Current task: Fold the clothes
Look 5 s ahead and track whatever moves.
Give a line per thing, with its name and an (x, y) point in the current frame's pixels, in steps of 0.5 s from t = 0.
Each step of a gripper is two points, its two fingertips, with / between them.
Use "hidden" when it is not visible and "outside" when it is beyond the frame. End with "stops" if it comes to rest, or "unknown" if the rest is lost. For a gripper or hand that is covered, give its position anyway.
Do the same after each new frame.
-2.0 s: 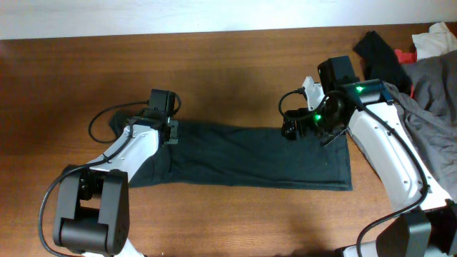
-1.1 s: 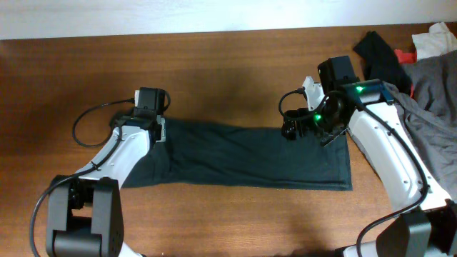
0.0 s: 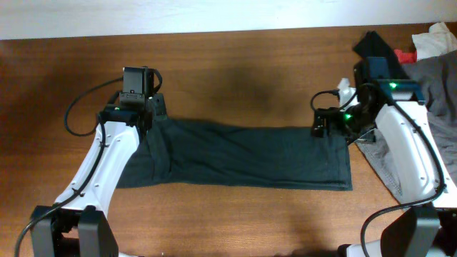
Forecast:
dark green shirt: (223, 154) (223, 154) (223, 154) (223, 154) (228, 152) (233, 150) (237, 148) (240, 148) (231, 149) (218, 150) (215, 150)
robot's left gripper: (142, 106)/(152, 104) (139, 115)/(148, 111) (121, 129)/(130, 123) (119, 130)/(129, 124) (117, 130)/(126, 124) (98, 129)/(110, 120) (88, 131)/(101, 120) (90, 132)/(103, 120) (94, 132)/(106, 120) stops
robot's right gripper: (314, 132)/(347, 137) (327, 144)/(355, 149) (333, 144)/(351, 147) (335, 154)/(350, 157) (338, 155)/(343, 156) (340, 154)/(340, 154) (357, 128)/(358, 128) (351, 118)/(351, 118) (297, 122)/(297, 122) (274, 124)/(274, 124) (258, 127)/(258, 127)

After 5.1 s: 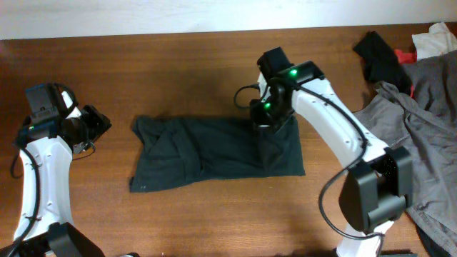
robot's left gripper: (95, 132)/(106, 121) (95, 132)/(106, 121) (95, 132)/(107, 121) (130, 126)/(144, 117) (144, 118)/(160, 112) (153, 108)/(171, 107) (162, 117)/(178, 118) (166, 119)/(175, 120) (170, 121)/(172, 121) (169, 125)/(169, 125) (171, 138)/(171, 138)
robot's right gripper: (255, 128)/(256, 128) (235, 132)/(242, 132) (241, 129)/(260, 130) (260, 129)/(281, 129) (252, 132)/(271, 130) (208, 158)/(222, 147) (208, 159)/(223, 147) (210, 157)/(226, 145) (211, 157)/(226, 145) (215, 154)/(229, 144) (218, 152)/(232, 142)

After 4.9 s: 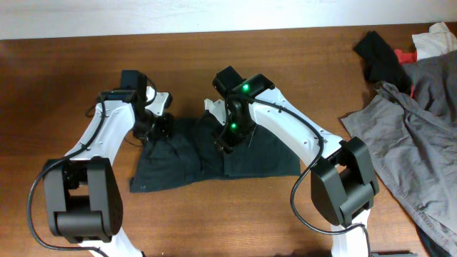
robot's left gripper: (170, 134)/(170, 134) (164, 156)/(165, 156) (163, 172)/(164, 172) (137, 186)/(165, 182) (163, 162)/(163, 162) (175, 173)/(175, 173) (167, 178)/(167, 178) (161, 179)/(161, 179) (161, 179)/(161, 179) (160, 180)/(160, 180) (148, 183)/(148, 183)
robot's right gripper: (218, 152)/(232, 142) (219, 151)/(233, 141) (219, 151)/(233, 141) (215, 152)/(230, 142) (212, 147)/(213, 147) (198, 165)/(198, 165) (194, 166)/(194, 166) (193, 164)/(193, 164) (187, 173)/(187, 173) (188, 177)/(189, 177) (193, 178)/(193, 178)

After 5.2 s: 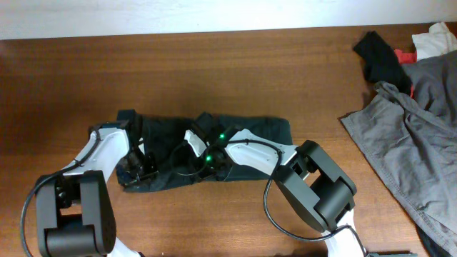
dark green shirt: (208, 151) (208, 151) (208, 151) (208, 151) (206, 151) (206, 151) (206, 151) (213, 150) (224, 150) (241, 149) (246, 148)
robot's left gripper: (146, 183)/(146, 183) (149, 143)/(149, 143) (174, 166)/(174, 166) (172, 180)/(172, 180) (166, 172)/(166, 172) (140, 151)/(151, 147) (134, 150)/(150, 143) (133, 150)/(150, 143) (133, 152)/(150, 145) (126, 136)/(143, 129) (124, 137)/(145, 128)
robot's right gripper: (193, 179)/(194, 178) (187, 167)/(187, 167) (218, 146)/(218, 146) (236, 144)/(236, 144) (240, 144)/(241, 144) (288, 133)/(305, 134) (283, 150)/(299, 150) (287, 150)/(289, 151) (293, 152)/(293, 152) (325, 148)/(325, 148) (326, 148)/(326, 148)

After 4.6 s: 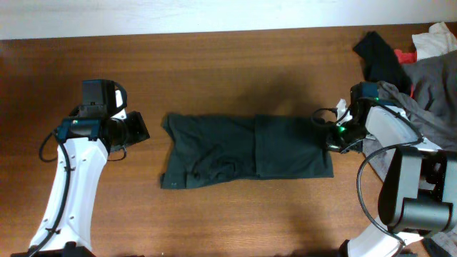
dark green shirt: (246, 148) (246, 148) (253, 147) (254, 146) (248, 146) (238, 148) (234, 150) (228, 151) (223, 152) (217, 153) (212, 155)
robot's right gripper: (326, 147)/(326, 147) (326, 148)/(326, 148) (333, 140)/(333, 140) (337, 120)/(337, 120) (291, 122)/(291, 122) (262, 124)/(262, 124) (246, 128)/(246, 128) (222, 134)/(223, 134) (204, 144)/(204, 144) (201, 141)/(201, 140) (190, 148)/(190, 148)

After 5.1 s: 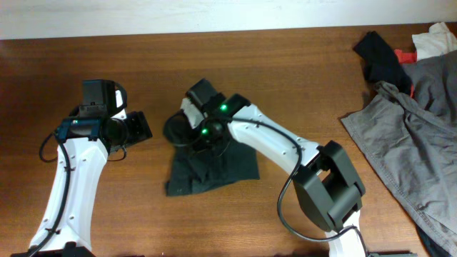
robot's left gripper: (123, 137)/(145, 128) (123, 137)/(145, 128) (147, 119)/(147, 119) (186, 125)/(186, 125) (182, 126)/(182, 126) (180, 106)/(180, 106) (181, 122)/(181, 122) (187, 134)/(187, 134) (180, 126)/(180, 126) (176, 121)/(176, 121) (170, 114)/(170, 114)
robot's right gripper: (184, 152)/(185, 152) (168, 164)/(189, 155) (212, 157)/(212, 157) (197, 161)/(198, 161) (193, 179)/(194, 179) (197, 180)/(197, 180) (198, 161)/(201, 160) (222, 129)/(222, 129) (232, 117)/(232, 117) (229, 119)/(234, 118) (254, 137)/(256, 137)

